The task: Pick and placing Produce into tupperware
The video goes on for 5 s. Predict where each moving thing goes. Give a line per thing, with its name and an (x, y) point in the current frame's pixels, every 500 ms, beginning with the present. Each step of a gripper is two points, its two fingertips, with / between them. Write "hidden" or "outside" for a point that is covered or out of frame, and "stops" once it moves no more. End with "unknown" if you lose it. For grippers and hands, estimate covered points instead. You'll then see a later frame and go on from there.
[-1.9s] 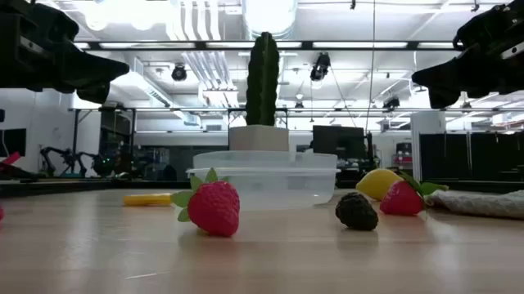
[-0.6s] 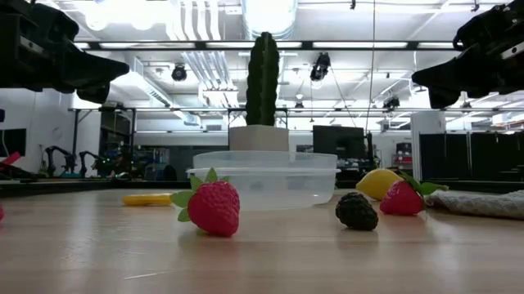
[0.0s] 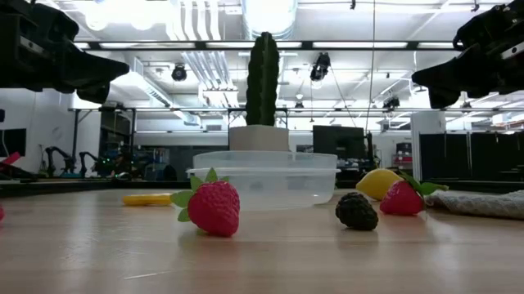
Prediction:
robot's right gripper: (413, 78)/(413, 78) (413, 78)/(413, 78) (413, 78)/(413, 78) (413, 78)/(413, 78) (413, 78)/(413, 78) (413, 77)/(413, 77) (413, 77)/(413, 77) (405, 79)/(403, 82) (402, 32)/(392, 45) (386, 86)/(381, 93) (377, 126)/(374, 128)

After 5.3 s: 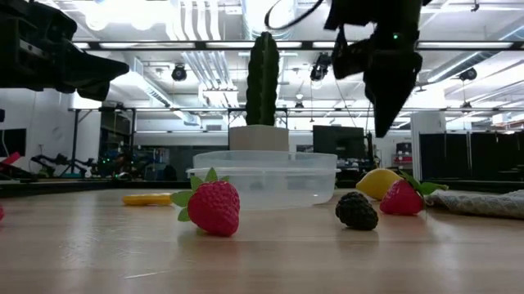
yellow lemon: (381, 185) (381, 185) (381, 185) (381, 185) (381, 185) (381, 185) (382, 185) (381, 184) (373, 182) (364, 180) (360, 183)
robot's right gripper: (381, 140)/(380, 140) (388, 164)/(386, 160) (376, 160)/(376, 158) (374, 170)/(375, 166) (380, 185)/(380, 181) (389, 199)/(389, 192) (384, 198)/(383, 192) (383, 197)/(381, 193) (383, 197)/(382, 193) (376, 190)/(375, 188) (378, 190)/(376, 189)

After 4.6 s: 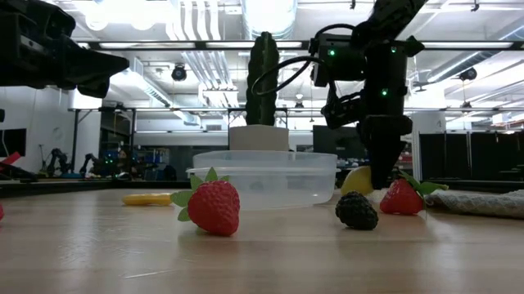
yellow lemon: (362, 181) (359, 184) (361, 184) (362, 184) (363, 184) (363, 184) (366, 184) (370, 184) (372, 184) (352, 160) (310, 127)
robot's right gripper: (376, 190)/(375, 188) (380, 190)/(378, 188) (381, 188)/(376, 183) (361, 173)/(351, 170) (357, 178)/(347, 174) (360, 190)/(350, 185) (369, 198)/(357, 192) (369, 201)/(357, 196) (369, 201)/(361, 198) (352, 179)/(349, 179) (292, 122)/(291, 129)

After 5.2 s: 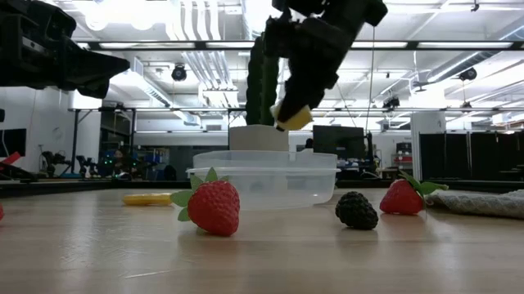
yellow lemon: (292, 115) (300, 160) (303, 170) (307, 179) (310, 182) stops
robot's right gripper: (277, 123)/(276, 130) (289, 170)/(286, 172) (294, 167)/(289, 173) (289, 163)/(285, 170) (270, 109)/(269, 113) (300, 145)/(302, 144) (315, 162)/(316, 160) (319, 172)/(321, 171) (322, 187)/(323, 184) (319, 187)/(321, 185) (320, 191)/(322, 188)

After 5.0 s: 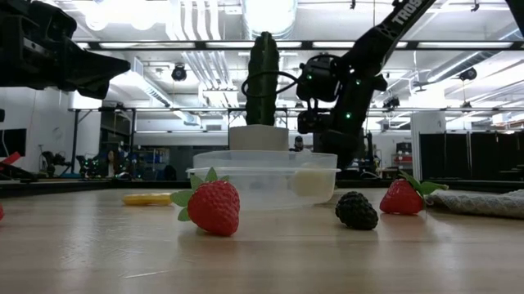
red strawberry: hidden hidden (329, 185) (331, 185) (330, 185) (327, 180) (323, 171) (319, 163) (302, 140) (284, 136) (279, 157)
robot's right gripper: (320, 191)/(322, 188) (320, 191)/(321, 188) (321, 191)/(322, 190) (324, 192)/(325, 191) (325, 194)/(326, 191) (327, 194)/(327, 191) (329, 194)/(329, 192) (323, 182)/(324, 181) (296, 129)/(296, 132) (281, 139)/(280, 142) (280, 154)/(278, 157)

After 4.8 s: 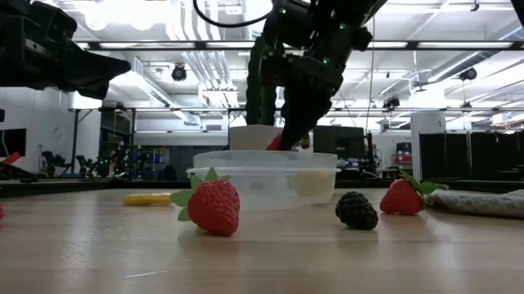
red strawberry: (279, 147) (279, 171) (279, 185) stops
red strawberry: (406, 197) (406, 197) (406, 197) (406, 197) (406, 197) (406, 197) (406, 197) (406, 197) (403, 196) (400, 194) (382, 172)
robot's right gripper: (280, 151)/(279, 154) (280, 154)/(279, 158) (285, 147)/(283, 151) (327, 91)/(322, 102) (382, 59)/(376, 73) (426, 111)/(414, 123) (435, 162)/(426, 168) (436, 185)/(425, 191) (438, 195)/(428, 199) (436, 203)/(431, 204) (417, 187)/(417, 187)

